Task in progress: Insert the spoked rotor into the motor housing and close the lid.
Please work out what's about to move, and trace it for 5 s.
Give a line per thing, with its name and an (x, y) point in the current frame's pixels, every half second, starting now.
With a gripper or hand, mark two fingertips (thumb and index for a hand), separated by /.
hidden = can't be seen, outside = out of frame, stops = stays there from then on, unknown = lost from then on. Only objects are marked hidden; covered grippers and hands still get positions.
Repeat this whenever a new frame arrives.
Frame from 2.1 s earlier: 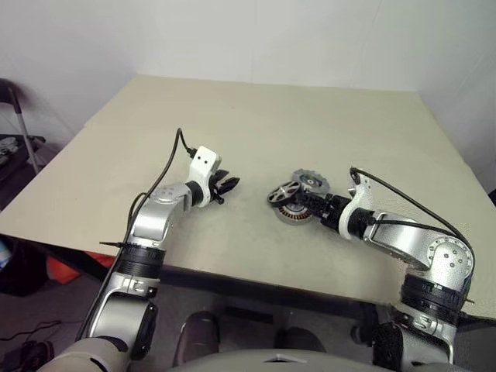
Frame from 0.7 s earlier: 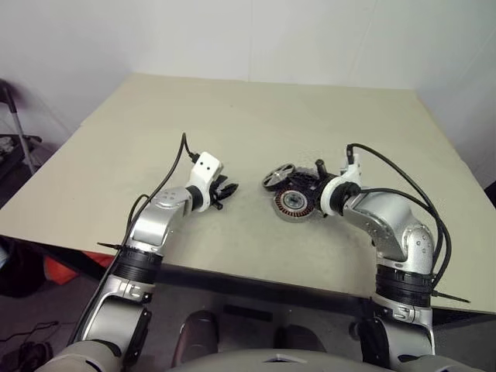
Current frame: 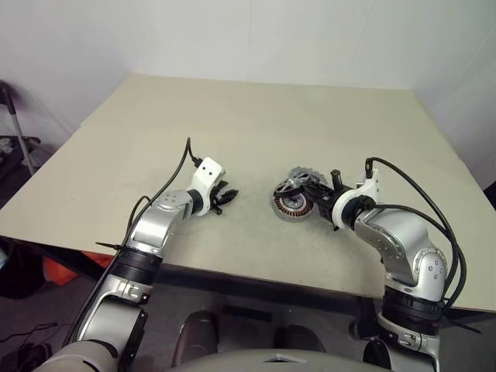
spoked rotor: (291, 188) (295, 190) (293, 182) (293, 185) (298, 194) (298, 194) (298, 194) (291, 190) (257, 172) (238, 179) (238, 179)
left gripper: (229, 183)/(239, 191) (226, 185)/(236, 194) (226, 185)/(236, 195) (226, 186)/(236, 195) (225, 187)/(235, 196) (226, 188)/(236, 197) (225, 190)/(235, 198) (223, 191)/(233, 200) (221, 191)/(231, 200) (208, 189)/(218, 198) (220, 163)/(232, 167)
right gripper: (301, 183)/(298, 188) (307, 187)/(305, 193) (306, 182)/(303, 188) (305, 184)/(302, 191) (316, 176)/(312, 190) (333, 161)/(327, 162) (315, 174)/(304, 191) (317, 176)/(306, 193) (322, 172)/(311, 186) (320, 173)/(309, 187) (273, 177)/(263, 191)
human hand: outside outside outside outside outside outside (367, 95)/(338, 105) (301, 179)/(279, 182) (267, 163)/(251, 161) (250, 157)/(241, 152) (442, 146)/(468, 161)

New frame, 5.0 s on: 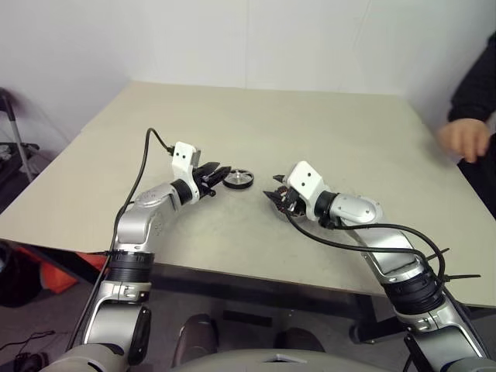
spoked rotor: (238, 179) (238, 179) (238, 181) (238, 181) (237, 179) (237, 180) (242, 181) (245, 179) (247, 177) (259, 177) (269, 169)
left gripper: (220, 163)/(232, 167) (209, 174)/(217, 180) (228, 177)/(233, 186) (228, 179)/(234, 185) (224, 176)/(229, 182) (221, 173)/(223, 177) (236, 175)/(239, 179) (240, 173)/(243, 177) (246, 167)/(249, 170) (254, 164)/(257, 170) (244, 177)/(246, 179)
right gripper: (273, 177)/(263, 191) (284, 171)/(274, 185) (301, 162)/(290, 176) (303, 163)/(292, 177) (304, 163)/(292, 177) (305, 163)/(293, 177) (311, 164)/(299, 179) (326, 177)/(314, 191) (338, 193)/(328, 208) (332, 195)/(322, 210) (329, 187)/(319, 202)
human hand: (442, 146)/(468, 161) outside (480, 153)/(486, 164) (471, 148)/(477, 158) (468, 146)/(474, 157) (468, 149)/(474, 160) (469, 149)/(474, 159) (471, 151)/(476, 161) stops

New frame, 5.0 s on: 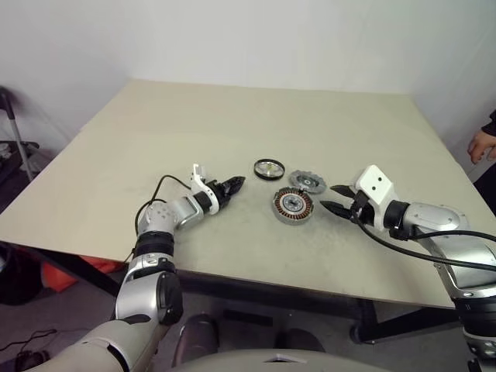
spoked rotor: (269, 169) (270, 170) (266, 169) (264, 170) (263, 169) (275, 169) (287, 169) (287, 190) (272, 195) (259, 200) (258, 201)
left gripper: (244, 177)/(246, 179) (242, 177)/(244, 180) (241, 181)/(243, 184) (236, 182)/(238, 184) (234, 182)/(236, 184) (232, 179)/(233, 181) (229, 175)/(231, 178) (241, 183)/(245, 186) (242, 188)/(247, 191) (239, 190)/(245, 193) (239, 184)/(244, 188)
right gripper: (329, 187)/(319, 202) (320, 181)/(310, 195) (297, 157)/(284, 167) (276, 158)/(265, 168) (267, 159)/(262, 164) (280, 162)/(276, 167) (293, 164)/(291, 170) (294, 186)/(292, 192) (300, 174)/(294, 182) (300, 164)/(302, 173) (301, 182)/(292, 186)
human hand: (469, 153)/(474, 164) (470, 153)/(475, 164) (471, 151)/(477, 163) (493, 150)/(494, 160) (486, 139)/(490, 150) (481, 145)/(485, 155) (477, 151)/(481, 159) (474, 153)/(478, 160) stops

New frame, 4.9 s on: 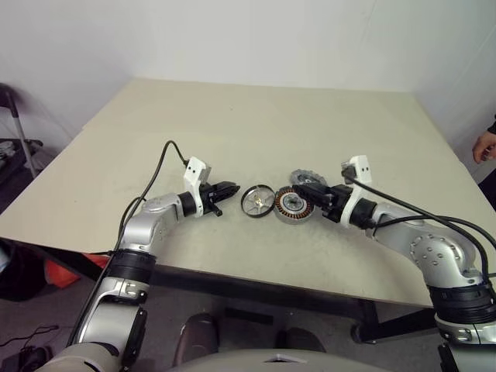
spoked rotor: (258, 201) (258, 201) (260, 202) (260, 200) (259, 197) (257, 188) (258, 174) (261, 166) (264, 172) stops
left gripper: (236, 183)/(240, 187) (253, 189)/(259, 193) (257, 192)/(263, 195) (257, 192)/(263, 195) (256, 192)/(262, 195) (253, 184)/(259, 188) (253, 171)/(258, 175) (255, 164)/(259, 170) (259, 170)/(262, 176) (257, 169)/(261, 175) (257, 166)/(261, 173)
right gripper: (301, 183)/(292, 187) (299, 181)/(290, 185) (300, 180)/(291, 184) (299, 181)/(290, 185) (298, 182)/(288, 186) (298, 185)/(288, 189) (286, 177)/(277, 182) (278, 171)/(269, 176) (274, 171)/(266, 175) (270, 171)/(265, 174) (269, 168)/(266, 171)

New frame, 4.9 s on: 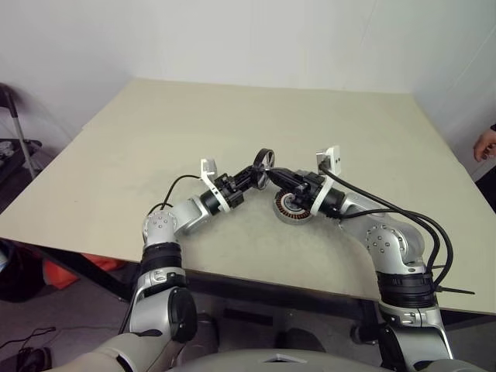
spoked rotor: (263, 169) (265, 171) (266, 173) (265, 174) (281, 186) (292, 197) (293, 196) (295, 196) (294, 199) (293, 201) (292, 203)
left gripper: (257, 166)/(261, 172) (257, 166)/(262, 176) (256, 168)/(261, 180) (252, 171)/(251, 184) (240, 174)/(239, 181) (232, 175)/(233, 177) (233, 178)/(235, 180) (235, 181)/(236, 183) stops
right gripper: (269, 168)/(265, 171) (271, 167)/(267, 171) (272, 168)/(268, 171) (272, 169)/(268, 172) (287, 181)/(283, 185) (296, 192)/(292, 196) (297, 192)/(293, 196) (298, 191)/(295, 195) (298, 187)/(292, 193) (298, 183)/(290, 191) (295, 186)/(283, 195)
human hand: (474, 153)/(478, 161) (474, 155)/(478, 163) (474, 156)/(478, 164) (474, 156)/(478, 164) (472, 155)/(476, 163) (471, 156)/(475, 164) (470, 156)/(475, 164) (470, 156)/(474, 164) (473, 159)/(474, 165) (477, 161)/(474, 166) (480, 164)/(474, 167)

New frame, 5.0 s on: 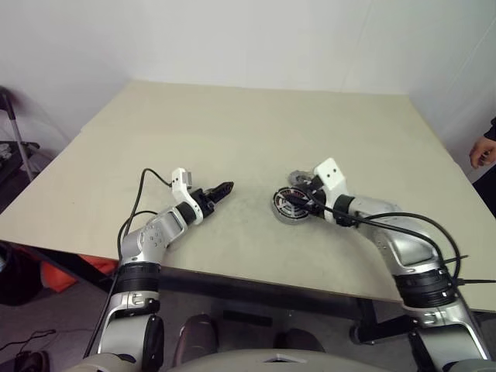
spoked rotor: (292, 203) (291, 203) (289, 202) (288, 202) (286, 200) (282, 195) (267, 191) (263, 191) stops
motor housing with copper coils: (292, 205) (291, 205) (289, 205) (288, 205) (286, 203) (282, 199) (268, 195) (264, 195) stops
grey metal motor lid: (306, 181) (304, 181) (302, 181) (301, 181) (302, 181) (305, 184) (303, 195) (300, 198) stops
left gripper: (233, 181)/(234, 184) (225, 183)/(232, 184) (217, 184)/(231, 184) (215, 187)/(232, 189) (219, 190)/(236, 197) (224, 192)/(241, 201) (229, 192)/(244, 202) (223, 191)/(239, 200) (218, 191)/(235, 199) (223, 193)/(239, 202) (225, 196)/(241, 205)
right gripper: (295, 186)/(283, 195) (299, 188)/(294, 201) (304, 190)/(304, 207) (306, 192)/(309, 211) (304, 193)/(307, 213) (296, 192)/(298, 211) (280, 191)/(276, 206) (272, 184)/(268, 198) (264, 178)/(260, 190) (287, 188)/(289, 200) (295, 197)/(304, 214)
human hand: (480, 164)/(474, 167) (476, 161)/(468, 165) (471, 158)/(463, 162) (469, 156)/(460, 161) (466, 156)/(457, 161) (462, 155)/(453, 160) (462, 151)/(453, 157) (466, 154)/(457, 159) (470, 157)/(461, 162) stops

